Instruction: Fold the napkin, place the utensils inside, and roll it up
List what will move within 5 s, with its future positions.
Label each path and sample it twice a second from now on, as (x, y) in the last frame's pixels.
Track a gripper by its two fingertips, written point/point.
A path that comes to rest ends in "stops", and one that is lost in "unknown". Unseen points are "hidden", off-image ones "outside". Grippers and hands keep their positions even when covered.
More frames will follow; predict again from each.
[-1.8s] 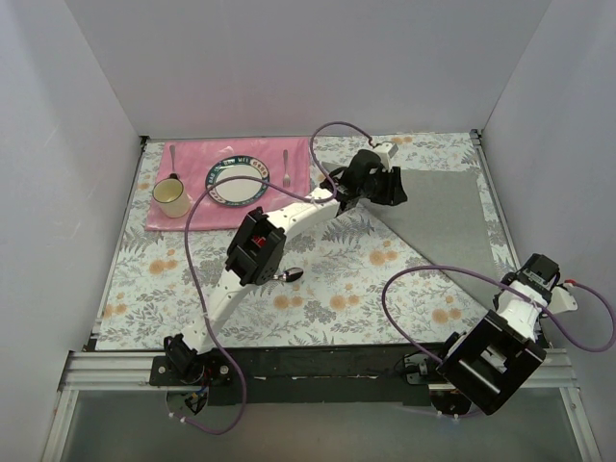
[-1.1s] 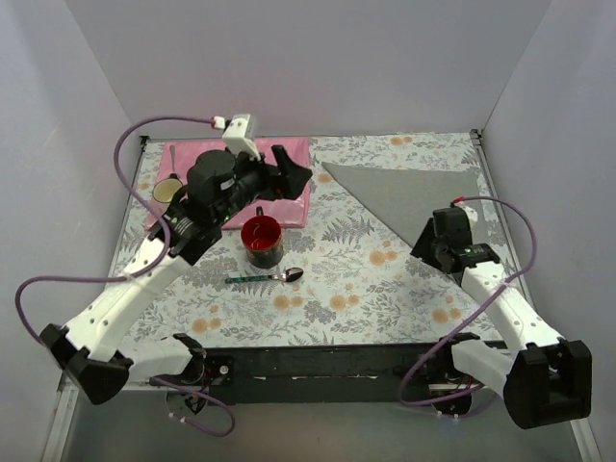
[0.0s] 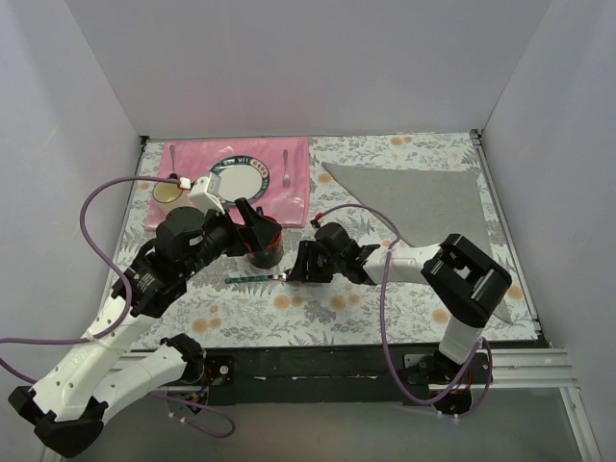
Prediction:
green-handled spoon: (267, 278) (270, 279) (306, 287) (324, 301) (323, 304) (325, 301) (344, 259) (347, 244) (348, 240) (377, 219) (407, 209)
robot's left gripper: (252, 228)/(280, 224) (256, 226)/(284, 223) (299, 233)/(319, 236) (332, 252)/(343, 257) (344, 277)/(352, 283) (351, 279)/(352, 280) (336, 233)/(339, 233) (334, 220)/(337, 220) (332, 218)/(334, 218) (289, 192)/(316, 185) (284, 219)/(308, 216)
robot's right gripper: (289, 278)/(302, 279) (300, 271)/(300, 271) (338, 273)/(338, 273) (356, 285)/(356, 285) (355, 286)/(355, 286) (355, 278)/(357, 276) (344, 272)/(363, 267) (339, 264)/(350, 259) (349, 255)/(349, 255) (382, 233)/(382, 233) (413, 220)/(413, 220)

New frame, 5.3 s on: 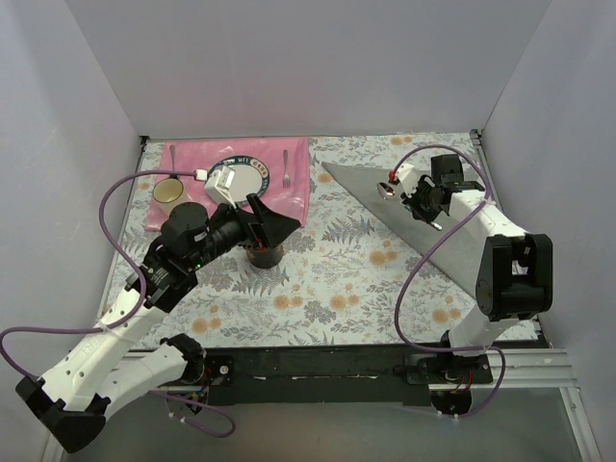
green-handled spoon: (408, 206) (409, 213) (408, 218) (409, 224) stops
robot's left gripper: (277, 220)/(299, 220) (277, 225)/(301, 225) (278, 226)/(302, 227) (279, 227)/(302, 228) (279, 227)/(302, 228) (282, 230)/(304, 231) (288, 232)/(311, 230) (314, 220)/(334, 216) (337, 182)/(346, 181) (317, 179)/(324, 176) (323, 172)/(332, 168)
robot's right gripper: (417, 214)/(417, 214) (417, 225)/(417, 225) (416, 226)/(416, 226) (416, 233)/(416, 233) (418, 234)/(418, 233) (416, 236)/(420, 232) (412, 230)/(434, 214) (425, 206)/(459, 205) (393, 210)/(423, 208) (395, 202)/(425, 199) (393, 198)/(422, 195)

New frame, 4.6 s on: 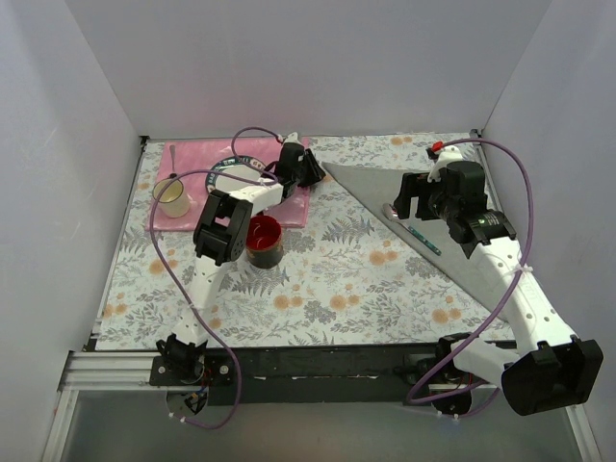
grey cloth napkin: (436, 218) (437, 219) (438, 220) (440, 221) (443, 223) (446, 225) stops
robot's left gripper: (318, 177)/(325, 174) (324, 171)/(332, 167) (328, 167)/(332, 166) (344, 167)/(346, 166) (400, 186)/(402, 186) (420, 209)/(422, 209) (426, 222)/(427, 222) (424, 231)/(426, 231) (422, 235)/(425, 235) (419, 243)/(421, 243) (420, 243)/(423, 243)
robot's right gripper: (396, 202)/(426, 199) (392, 197)/(421, 194) (391, 197)/(419, 194) (407, 197)/(438, 201) (431, 198)/(464, 207) (441, 194)/(476, 205) stops

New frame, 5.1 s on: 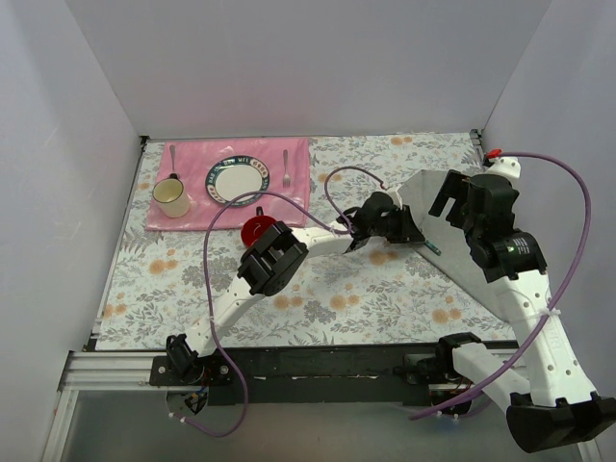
robot's left gripper: (423, 240)/(426, 240) (426, 235)/(432, 235) (418, 234)/(437, 233) (411, 230)/(430, 229) (342, 199)/(364, 198) (313, 201)/(332, 206) (314, 216)/(333, 221) (316, 219)/(335, 222) (315, 219)/(334, 223) (314, 220)/(332, 224) (314, 226)/(333, 228)
robot's right gripper: (441, 198)/(476, 210) (440, 199)/(475, 210) (435, 195)/(470, 208) (438, 202)/(473, 215) (440, 229)/(469, 244) (477, 279)/(491, 300) (504, 299)/(509, 320) (503, 311)/(506, 330) (508, 312)/(510, 323) (507, 304)/(507, 304) (490, 224)/(490, 224)

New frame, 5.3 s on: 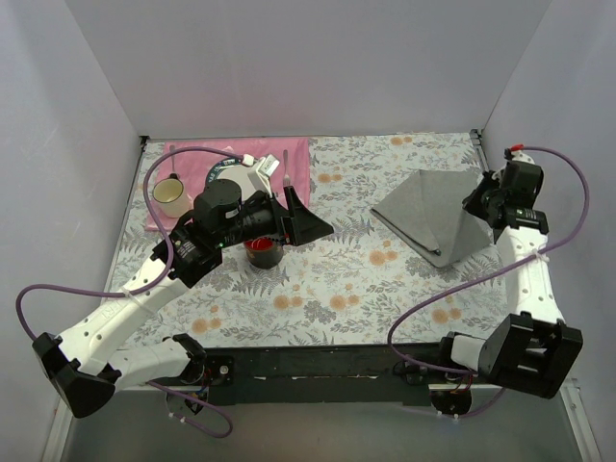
grey cloth napkin: (437, 214) (433, 211) (432, 210) (432, 210) (432, 210) (432, 210) (432, 210) (432, 210) (432, 210) (429, 210) (410, 223)
robot's left gripper: (314, 226)/(333, 227) (314, 225)/(333, 226) (314, 226)/(333, 226) (315, 227)/(333, 227) (318, 228)/(337, 227) (343, 234)/(358, 232) (373, 231)/(386, 231) (368, 234)/(380, 234) (360, 229)/(373, 229) (354, 231)/(366, 231) (347, 228)/(359, 228)
robot's right gripper: (465, 200)/(465, 200) (427, 184)/(427, 184) (402, 189)/(402, 189) (391, 201)/(391, 201) (381, 194)/(395, 195) (417, 213)/(428, 215) (424, 242)/(435, 246) (415, 214)/(419, 215) (412, 218)/(412, 218) (410, 223)/(410, 223) (389, 233)/(389, 233)

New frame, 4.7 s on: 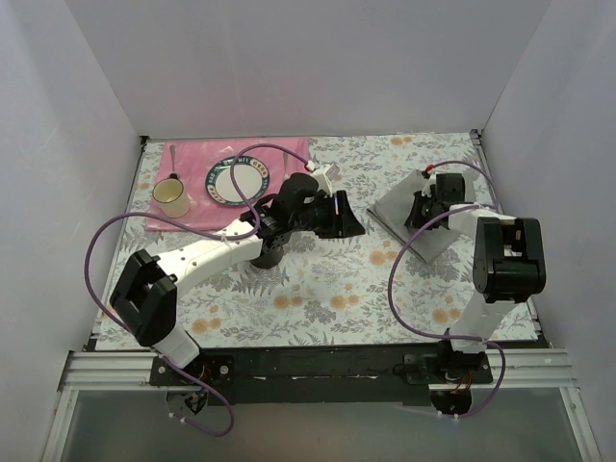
grey cloth napkin: (428, 210) (397, 232) (386, 246) (386, 246) (384, 248) (377, 254) stops
robot's left gripper: (352, 230)/(364, 230) (341, 229)/(353, 228) (332, 227)/(344, 225) (329, 224)/(341, 223) (326, 228)/(340, 227) (321, 229)/(338, 227) (289, 219)/(317, 210) (275, 216)/(303, 204) stops
robot's right gripper: (406, 224)/(406, 224) (378, 245)/(378, 245) (369, 264)/(369, 264) (388, 252)/(390, 253) (395, 275)/(396, 275) (375, 277)/(383, 278) (347, 286)/(365, 274) (344, 292)/(356, 281) (344, 291)/(356, 279) (340, 286)/(352, 273) (343, 291)/(355, 278)

